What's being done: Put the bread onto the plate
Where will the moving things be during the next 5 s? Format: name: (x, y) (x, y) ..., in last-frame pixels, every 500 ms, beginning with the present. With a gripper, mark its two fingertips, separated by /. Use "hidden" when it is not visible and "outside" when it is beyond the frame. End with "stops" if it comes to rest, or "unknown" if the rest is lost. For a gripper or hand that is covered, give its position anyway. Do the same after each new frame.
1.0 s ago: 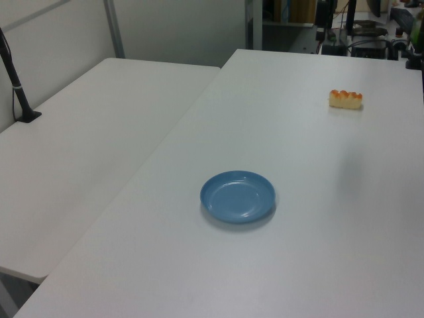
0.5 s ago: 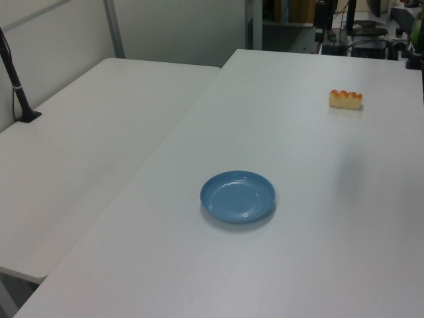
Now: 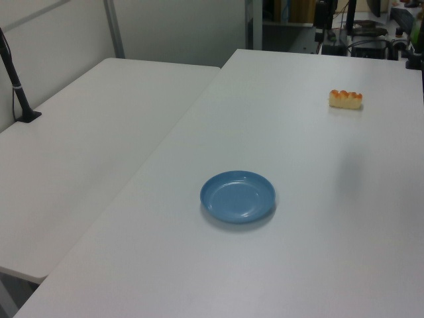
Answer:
bread with orange top: (346, 100) (346, 100) (346, 100) (346, 100) (346, 100) (346, 100) (346, 100) (336, 92) (301, 73) (266, 112) (247, 161)
gripper: (328, 30)/(320, 42) (333, 21)/(324, 33) (353, 15)/(351, 26) (356, 40)/(352, 52) (360, 62)/(358, 75) (355, 80)/(353, 93) (353, 95)/(351, 106) (343, 94)/(341, 98) (306, 77)/(304, 78) (273, 115)/(271, 117) (253, 164)/(250, 166)

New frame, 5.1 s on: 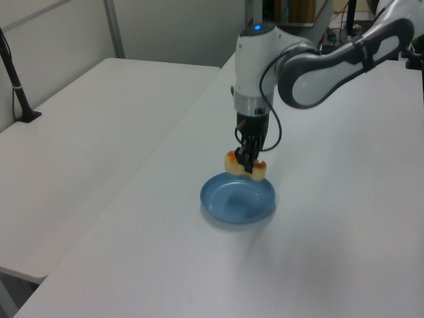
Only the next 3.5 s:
bread with orange top: (245, 166) (240, 179) (239, 189) stops
gripper: (252, 168)/(250, 171) (246, 182)/(243, 185) (251, 178)/(239, 194) (251, 172)/(235, 192) (255, 121)/(235, 134) (307, 38)/(288, 49) (336, 13)/(324, 24) (328, 26)/(316, 38)

